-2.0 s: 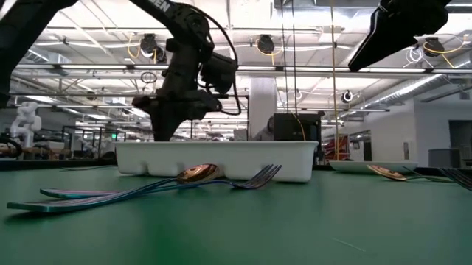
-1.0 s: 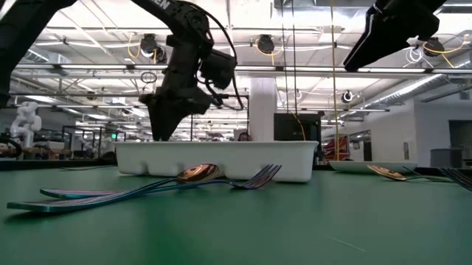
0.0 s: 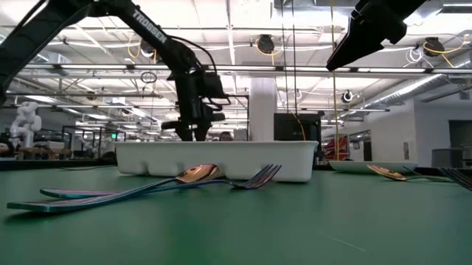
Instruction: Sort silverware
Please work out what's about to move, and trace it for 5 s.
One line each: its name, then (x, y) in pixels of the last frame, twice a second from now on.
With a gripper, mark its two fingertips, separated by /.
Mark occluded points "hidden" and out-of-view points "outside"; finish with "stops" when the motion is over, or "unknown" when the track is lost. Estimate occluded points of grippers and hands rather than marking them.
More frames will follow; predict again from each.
white cutlery tray: (217, 160) (217, 160) (213, 160) (214, 160) (228, 160) stops
robot's left gripper: (192, 154)/(200, 153) (188, 155)/(195, 155) (175, 156)/(177, 156) (176, 156)/(178, 156) (186, 156)/(188, 156) (178, 156)/(179, 156) (174, 156)/(181, 156) (173, 135)/(188, 134) (180, 88)/(193, 84) (208, 63)/(215, 54) (206, 46)/(210, 33)
robot's right gripper: (328, 68)/(329, 63) (328, 68)/(329, 64) (328, 68)/(329, 64) (328, 69)/(329, 65) (328, 69)/(329, 65) (330, 69)/(331, 67) (331, 65)/(331, 63) (330, 65)/(330, 63) (330, 64)/(330, 63) (321, 54)/(323, 56) (314, 46)/(318, 51)

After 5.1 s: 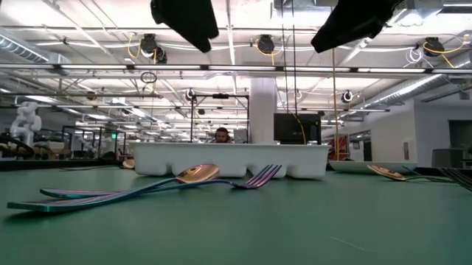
iridescent spoon: (122, 191) (122, 191) (122, 191) (121, 191) (120, 191) (119, 190) (119, 188) (132, 175) (157, 153) (181, 138) (202, 127)
robot's left gripper: (210, 52)/(215, 38) (246, 64)/(255, 45) (223, 66)/(251, 36) (161, 160)/(190, 157) (152, 183)/(182, 185) (147, 185)/(177, 187) (158, 186)/(167, 186) (169, 183)/(170, 183) (202, 136)/(203, 136) (229, 126)/(230, 126) (207, 135)/(208, 135)
robot's right gripper: (313, 44)/(316, 49) (303, 27)/(305, 31) (354, 40)/(343, 41) (374, 56)/(361, 55) (376, 55)/(363, 56) stops

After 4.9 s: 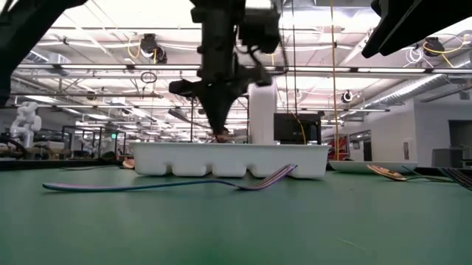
robot's left gripper: (216, 134)/(217, 134) (210, 135)/(211, 135) (205, 149)/(206, 149) (203, 150)/(204, 150) (199, 160)/(201, 160) (198, 160)/(205, 160) (201, 120)/(209, 119) (147, 76)/(154, 76) (145, 64)/(151, 62) (140, 60)/(143, 57) (199, 74)/(203, 70)
robot's right gripper: (378, 54)/(364, 56) (378, 54)/(364, 56) (385, 54)/(370, 59) (384, 54)/(369, 58) (383, 53)/(368, 57) (381, 50)/(366, 54) (382, 50)/(366, 55) (381, 51)/(365, 54) (402, 59)/(384, 62) (444, 64)/(423, 73) (457, 65)/(430, 72)

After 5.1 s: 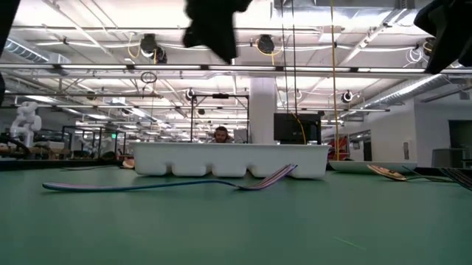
iridescent spoon: (420, 176) (420, 176) (420, 176) (420, 176) (419, 174) (418, 171) (408, 131) (347, 63) (308, 57) (295, 57) (286, 55)
robot's left gripper: (232, 65)/(237, 59) (273, 61)/(277, 56) (226, 66)/(230, 62) outside outside outside outside (257, 9)/outside (273, 25)/(277, 14) (276, 45)/(282, 36) (274, 49)/(280, 40)
robot's right gripper: (455, 65)/(428, 72) (452, 133)/(447, 130) (422, 153)/(425, 150) (423, 173)/(429, 168) (431, 182)/(435, 179) (432, 174)/(432, 174) (407, 134)/(407, 134) (331, 54)/(331, 54) (302, 52)/(302, 52) (287, 57)/(287, 57) (280, 52)/(280, 52)

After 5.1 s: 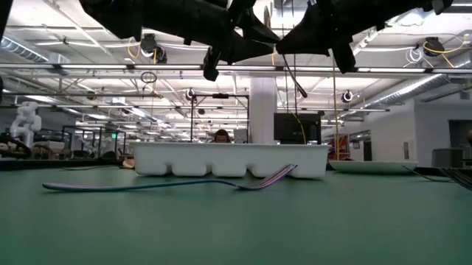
iridescent spoon: (284, 54) (280, 56) (275, 57) (272, 60) (257, 63) (234, 73) (224, 98) (213, 123) (207, 138) hidden hidden
robot's left gripper: (274, 49)/(280, 40) (273, 50)/(279, 41) (277, 46)/(278, 45) (277, 50)/(277, 50) (274, 28)/(274, 27) (228, 87)/(228, 86) (208, 130)/(209, 129) (209, 148)/(209, 148) (210, 147)/(210, 147) (208, 149)/(212, 146) (204, 151)/(215, 143)
robot's right gripper: (279, 49)/(279, 49) (275, 50)/(275, 50) (273, 52)/(273, 52) (274, 45)/(277, 50) (322, 25)/(322, 35) (356, 40)/(353, 48) (352, 35)/(348, 41) (346, 16)/(342, 23) stops

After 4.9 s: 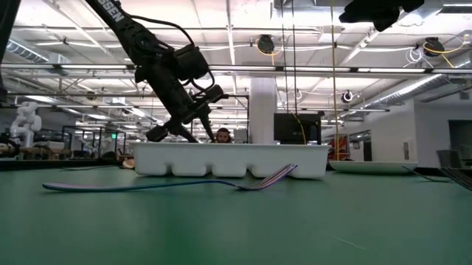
iridescent spoon: (134, 165) (134, 165) (134, 165) (134, 165) (134, 165) (134, 165) (134, 165) (134, 166) (133, 167) (160, 150) (186, 132)
robot's left gripper: (204, 151)/(215, 144) (207, 131)/(217, 124) (150, 125)/(161, 125) (131, 143)/(143, 143) (131, 157)/(143, 157) (129, 165)/(141, 164) (126, 171)/(138, 171) (131, 170)/(137, 170) (136, 168)/(137, 168) (159, 133)/(159, 133) (202, 109)/(202, 109)
robot's right gripper: (345, 13)/(341, 20) (345, 13)/(341, 20) (346, 14)/(342, 22) (355, 18)/(349, 27) (356, 20)/(350, 29) (355, 20)/(349, 29) (354, 16)/(348, 26) (354, 16)/(348, 26) (354, 16)/(348, 26) (354, 17)/(349, 27) (353, 12)/(347, 22)

